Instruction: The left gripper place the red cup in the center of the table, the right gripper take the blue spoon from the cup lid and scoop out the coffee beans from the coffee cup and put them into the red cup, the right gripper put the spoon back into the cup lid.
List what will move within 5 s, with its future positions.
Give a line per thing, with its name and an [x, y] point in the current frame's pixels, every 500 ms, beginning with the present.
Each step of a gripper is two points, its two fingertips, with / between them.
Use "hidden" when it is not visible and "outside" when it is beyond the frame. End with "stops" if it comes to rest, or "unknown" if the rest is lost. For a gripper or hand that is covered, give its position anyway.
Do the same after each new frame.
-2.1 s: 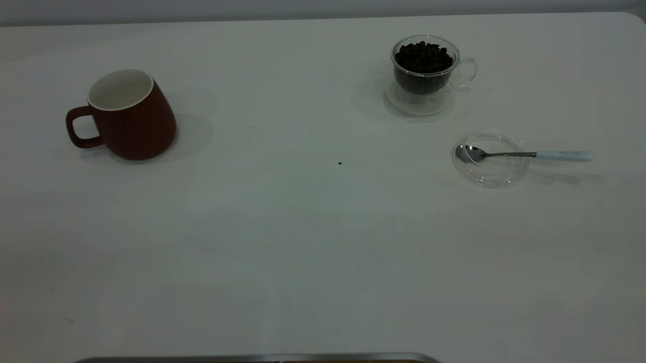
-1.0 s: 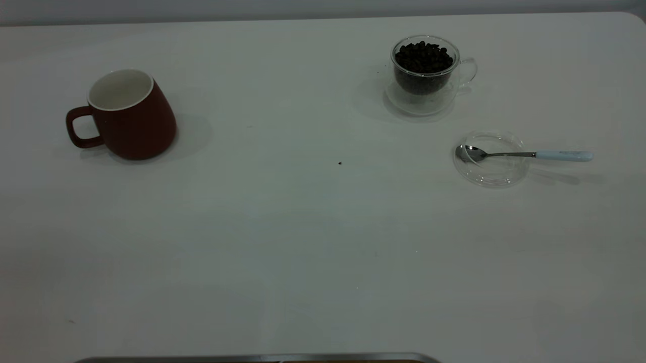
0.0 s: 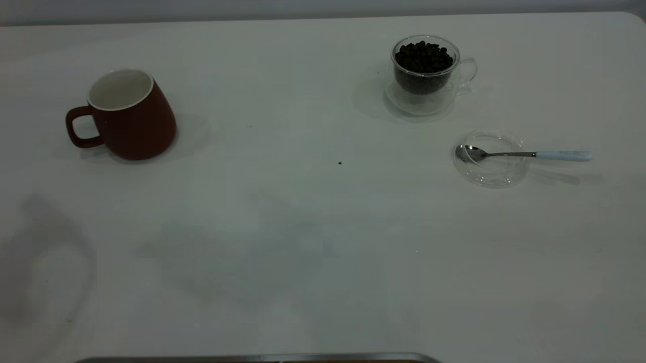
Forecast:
red mug: [127, 115] [127, 115] [127, 115] [128, 114] [138, 111] [167, 105] [226, 102] [275, 108] [281, 109] stops
robot's left gripper: outside outside [33, 51]/[42, 83] [63, 68]/[71, 99] [104, 71]/[110, 103] [140, 61]/[144, 94] [203, 64]/[203, 98] [256, 68]/[254, 104] [242, 17]/[249, 53] outside outside

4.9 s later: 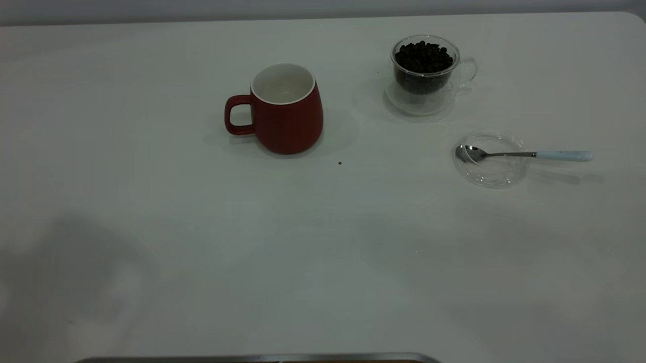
robot's right gripper: outside outside outside outside outside outside outside outside outside [610, 47]/outside [596, 106]/[626, 144]

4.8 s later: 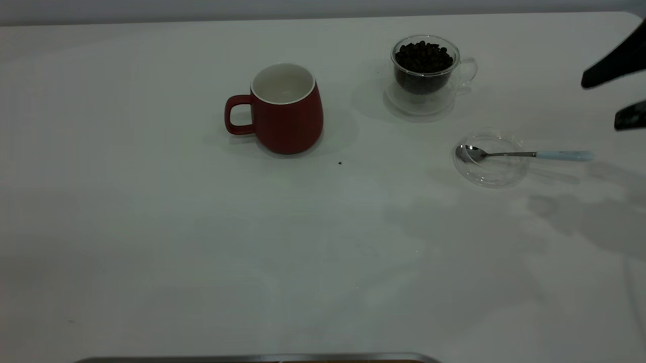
blue-handled spoon: [521, 154] [521, 154] [521, 154] [521, 154] [521, 154] [521, 154] [520, 153] [519, 152] [517, 151] [522, 125] [530, 84]
robot's right gripper: [597, 82]/[629, 121] [598, 132]/[625, 170] [597, 147]/[615, 185] [582, 144]/[595, 177] [574, 143]/[584, 175] [573, 138]/[582, 170] [566, 141]/[575, 171] [569, 150]/[572, 163] [568, 151]/[570, 158] [578, 131]/[579, 137] [594, 111]/[597, 117]

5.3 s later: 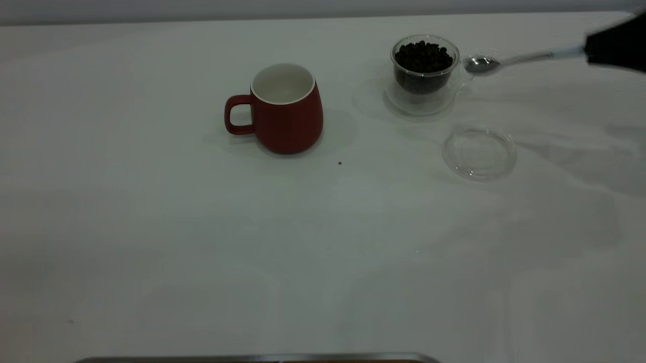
blue-handled spoon: [535, 57] [466, 27] [480, 35] [473, 40] [472, 38] [472, 36] [472, 36] [467, 45] [468, 37] [442, 26] [399, 28]
small portion of coffee beans: [429, 59] [429, 59] [429, 59] [431, 59] [430, 56] [428, 52] [426, 49] [418, 56] [416, 46] [387, 34] [343, 37]
robot's right gripper: [592, 49]/[594, 56] [514, 11]/[519, 18] [522, 15]/[528, 20] [511, 18]/[518, 23] [495, 32]/[501, 38] [505, 32]/[510, 38] [520, 20]/[524, 27] [518, 34]/[522, 41] [518, 30]/[520, 37] [515, 6]/[516, 14] [446, 16]/[448, 24]

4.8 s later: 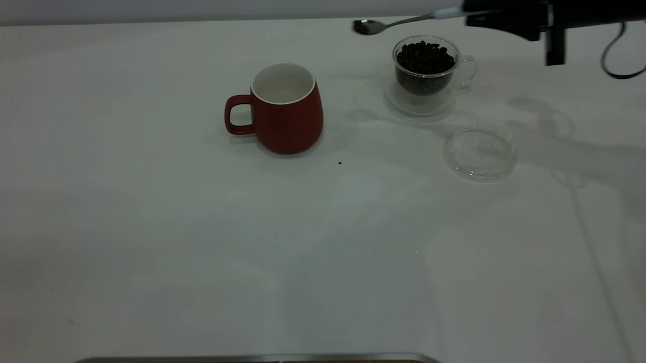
blue-handled spoon: [419, 19] [357, 47] [335, 64] [327, 60] [333, 57] [388, 63] [477, 81] [519, 97] [534, 103] [527, 118] [510, 127]
small portion of coffee beans: [360, 26] [305, 58] [287, 78] hidden hidden hidden hidden hidden hidden hidden hidden
robot's right gripper: [473, 13]/[475, 21] [391, 35]/[394, 43] [382, 54]/[387, 60] [374, 48]/[378, 50] [378, 42]/[382, 46] [438, 39]/[442, 46] [538, 55]/[543, 62] [566, 80]/[572, 87] [581, 83]/[588, 90] [570, 101]/[576, 107] [551, 113]/[556, 119]

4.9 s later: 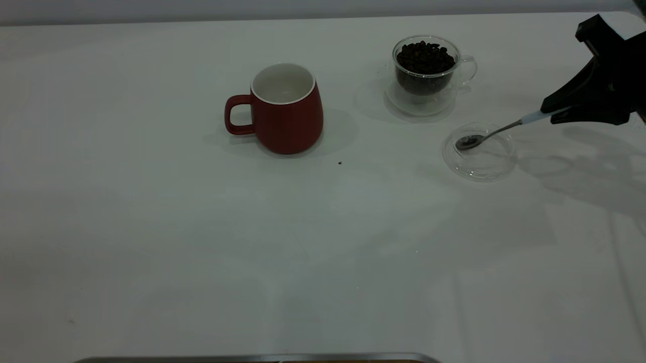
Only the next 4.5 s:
blue-handled spoon: [510, 126] [510, 129] [508, 135] [507, 139] [506, 143] stops
robot's right gripper: [554, 112]/[559, 118] [557, 119]/[561, 126] [556, 131]/[559, 138] [555, 136]/[558, 143] [551, 143]/[553, 150] [553, 150]/[561, 165] [554, 149]/[564, 171] [598, 132]/[612, 156] outside outside

